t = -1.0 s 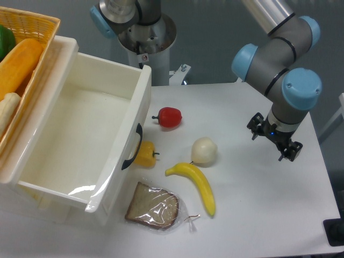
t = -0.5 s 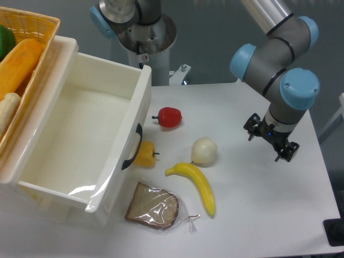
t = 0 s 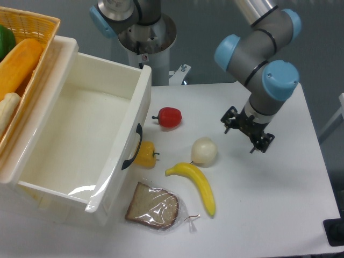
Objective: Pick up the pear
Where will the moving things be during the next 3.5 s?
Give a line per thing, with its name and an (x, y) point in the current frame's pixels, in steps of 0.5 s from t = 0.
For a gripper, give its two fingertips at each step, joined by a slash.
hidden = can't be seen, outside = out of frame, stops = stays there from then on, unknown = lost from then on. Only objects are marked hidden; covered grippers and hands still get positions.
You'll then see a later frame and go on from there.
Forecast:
pale cream pear: (204, 150) (204, 150) (204, 150) (204, 150) (205, 151) (210, 153) (226, 156) (240, 156)
gripper: (252, 150)/(228, 133) (233, 145)/(210, 127) (220, 153)/(198, 135) (217, 156)/(196, 138) (215, 157)/(196, 141) (213, 156)/(204, 148) (233, 158)/(225, 151) (246, 152)/(242, 150)

